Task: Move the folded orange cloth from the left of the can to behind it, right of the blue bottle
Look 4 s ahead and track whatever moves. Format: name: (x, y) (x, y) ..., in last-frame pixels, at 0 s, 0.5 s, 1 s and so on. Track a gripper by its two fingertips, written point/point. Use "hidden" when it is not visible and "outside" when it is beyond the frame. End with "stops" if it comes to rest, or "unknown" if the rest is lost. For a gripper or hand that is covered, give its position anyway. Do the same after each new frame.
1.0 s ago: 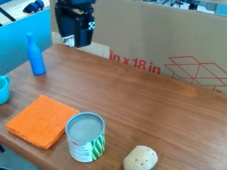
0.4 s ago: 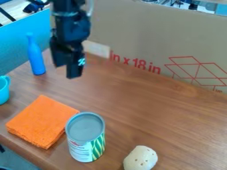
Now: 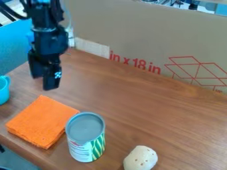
folded orange cloth: (43, 121) (43, 121) (43, 121) (45, 118) (51, 106) (82, 88) (101, 82) (103, 83) (103, 83)
black robot gripper: (37, 77)/(51, 89) (28, 100)/(42, 112) (16, 114)/(32, 127) (22, 112)/(39, 124) (30, 103)/(48, 112) (62, 85)/(78, 92) (83, 78)/(98, 86) (84, 68)/(101, 74) (70, 56)/(87, 64)

